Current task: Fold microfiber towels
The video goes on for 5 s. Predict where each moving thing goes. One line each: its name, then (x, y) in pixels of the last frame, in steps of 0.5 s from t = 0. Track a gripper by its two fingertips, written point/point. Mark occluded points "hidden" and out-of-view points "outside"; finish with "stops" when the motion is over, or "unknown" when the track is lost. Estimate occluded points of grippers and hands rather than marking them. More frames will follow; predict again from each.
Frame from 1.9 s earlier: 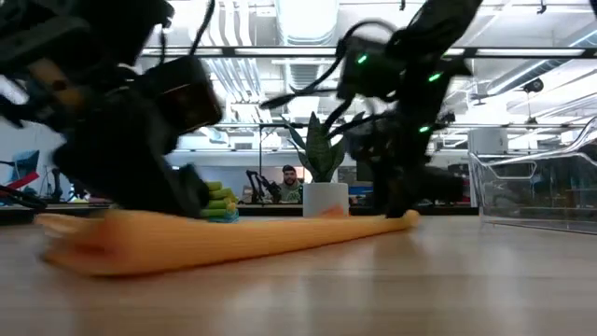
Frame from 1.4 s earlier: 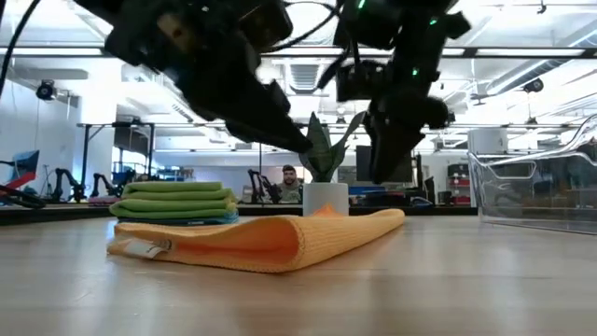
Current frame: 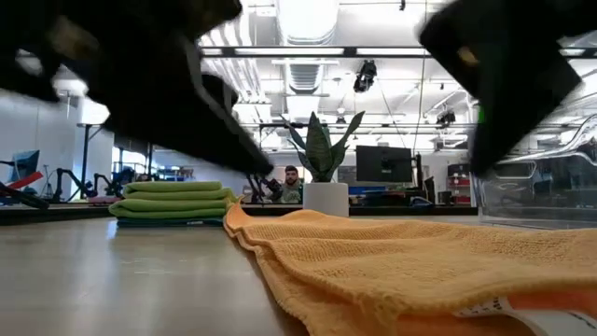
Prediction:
orange microfiber towel: (410, 259) (410, 259) (413, 242) (409, 178) (347, 203) (336, 217) (336, 220) stops
robot's left gripper: (271, 169)/(265, 169) (238, 68)/(227, 54) (236, 39)/(226, 22) (228, 20)/(219, 5) (213, 45)/(204, 35) (211, 49)/(202, 40) (210, 52)/(202, 42) (242, 109)/(242, 101) (268, 162)/(281, 152) (270, 143)/(280, 130) (275, 205)/(289, 197)
robot's right gripper: outside/(482, 168) outside outside (368, 103)/(368, 103) (297, 150)/(296, 150) (288, 195)/(288, 195) (288, 193)/(283, 188) (382, 139)/(364, 139) (467, 114)/(449, 120) (478, 111)/(461, 119) (500, 150)/(481, 154)

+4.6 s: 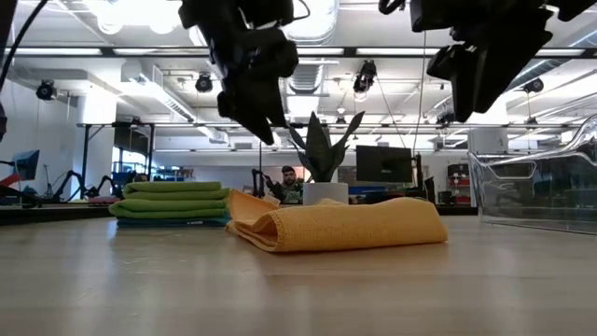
orange microfiber towel: (336, 223) (336, 223) (336, 223) (254, 204) (129, 172) (160, 144) (174, 143) (177, 154) (177, 168) (176, 179) (176, 179)
robot's left gripper: (269, 142)/(279, 128) (279, 214)/(296, 207) (272, 260)/(282, 266) (217, 214)/(217, 214) (161, 126)/(161, 126) (175, 92)/(175, 92) (184, 100)/(184, 100) (195, 135)/(195, 135) (199, 172)/(199, 173) (199, 185)/(198, 188) (196, 135)/(195, 130)
robot's right gripper: (479, 114)/(461, 121) (504, 156)/(485, 159) (501, 152)/(480, 155) (497, 136)/(477, 140) (496, 136)/(477, 141) (490, 136)/(472, 140) (490, 136)/(472, 140) (487, 135)/(469, 139) (436, 125)/(425, 130) (393, 160)/(383, 160) (322, 129)/(321, 132)

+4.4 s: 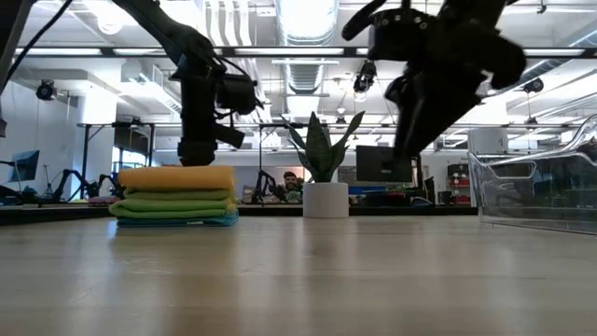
robot's left gripper: (197, 188)/(197, 190) (198, 143)/(197, 143) (191, 149)/(183, 156) (190, 166)/(185, 182) (187, 135)/(185, 145) (178, 143)/(172, 150) (182, 172)/(178, 191) (184, 163)/(184, 164) (183, 202)/(182, 207) (175, 173)/(168, 178) (176, 154)/(177, 159)
robot's right gripper: (408, 157)/(398, 158) (331, 134)/(328, 136) (316, 124)/(316, 127) (316, 127)/(316, 129) (317, 129)/(317, 131) (308, 167)/(309, 167) (281, 148)/(284, 148) (284, 150)/(286, 150) (289, 156)/(291, 156) (242, 128)/(250, 132) (176, 144)/(184, 147)

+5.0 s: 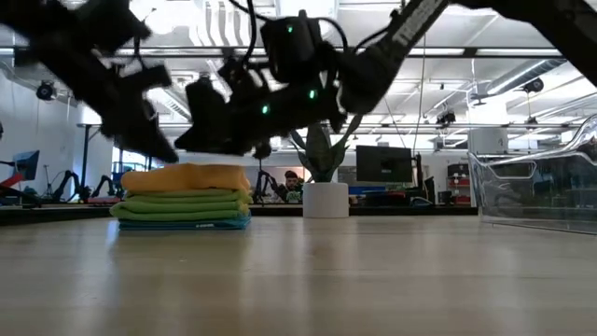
robot's left gripper: (176, 154)/(177, 159) (156, 193)/(156, 203) (183, 167)/(187, 175) (189, 197)/(195, 205) (191, 158)/(199, 164) (178, 178)/(188, 178) (162, 205)/(175, 207) (199, 122)/(202, 111) (182, 115)/(186, 107) (166, 180)/(179, 182) (184, 166)/(196, 171)
robot's right gripper: (176, 144)/(184, 147) (163, 158)/(169, 160) (187, 190)/(194, 190) (201, 161)/(208, 163) (218, 194)/(222, 195) (198, 149)/(201, 149) (182, 188)/(186, 189) (206, 106)/(210, 108) (292, 68)/(294, 70) (303, 82)/(304, 84) (300, 90)/(301, 92)

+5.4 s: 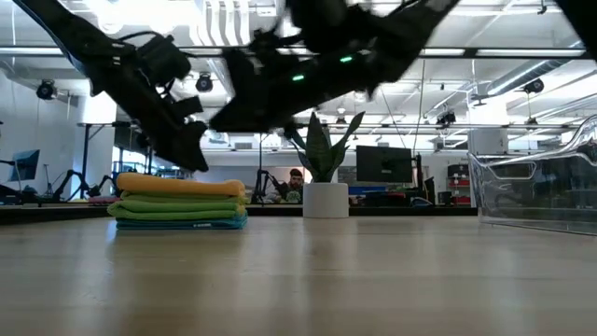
orange microfiber towel: (180, 185) (182, 185) (231, 178) (340, 175) stops
pale green microfiber towel: (178, 196) (180, 196) (233, 193) (338, 194) stops
yellow microfiber towel: (183, 201) (184, 201) (233, 203) (345, 213) stops
bright green microfiber towel: (175, 210) (176, 211) (225, 217) (347, 224) stops
blue microfiber towel: (181, 223) (182, 223) (229, 234) (342, 245) stops
clear plastic bin: (546, 182) (546, 182) (546, 182) (546, 182) (546, 182) (546, 182) (545, 182) (539, 181) (534, 180) (448, 165) (334, 166)
robot's left gripper: (195, 169)/(205, 170) (176, 116)/(187, 113) (169, 117)/(178, 116) (185, 152)/(189, 148) (203, 161)/(206, 151) (215, 169)/(221, 147) (227, 160)/(235, 121) (184, 173)/(191, 143) (186, 172)/(183, 147) (175, 171)/(168, 148) (171, 128)/(164, 93)
robot's right gripper: (212, 126)/(215, 127) (172, 193)/(176, 194) (191, 256)/(192, 255) (323, 203)/(316, 203) (448, 113)/(434, 112) (552, 190)/(482, 161) (512, 100)/(478, 88) (508, 132)/(528, 134) (509, 191)/(530, 189) (449, 168)/(449, 168) (319, 176)/(319, 176)

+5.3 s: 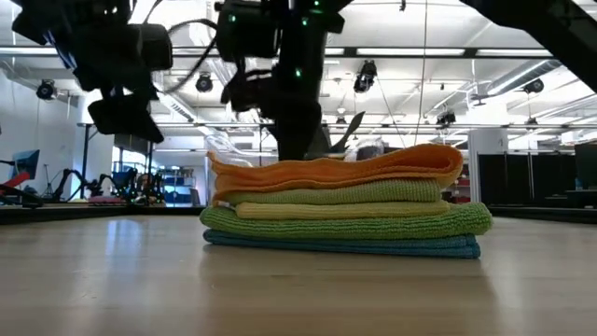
orange microfiber towel: (337, 174) (337, 174) (337, 174) (338, 171) (337, 170) (334, 170) (329, 168) (325, 165) (337, 167) (314, 166) (330, 160)
robot's left gripper: (161, 139)/(157, 104) (138, 127)/(128, 77) (193, 203)/(210, 150) (234, 217)/(258, 169) (227, 191)/(247, 134) (223, 228)/(251, 176) (216, 212)/(245, 161) (246, 233)/(276, 180) (247, 238)/(277, 185) (250, 236)/(278, 186) (276, 208)/(278, 206)
robot's right gripper: (287, 182)/(287, 182) (338, 83)/(345, 87) (482, 101)/(520, 120) (479, 154)/(548, 194) (465, 164)/(534, 213) (429, 193)/(486, 237) (438, 168)/(494, 211) (417, 180)/(470, 219) (422, 143)/(473, 183) (386, 221)/(438, 263) (409, 241)/(424, 252)

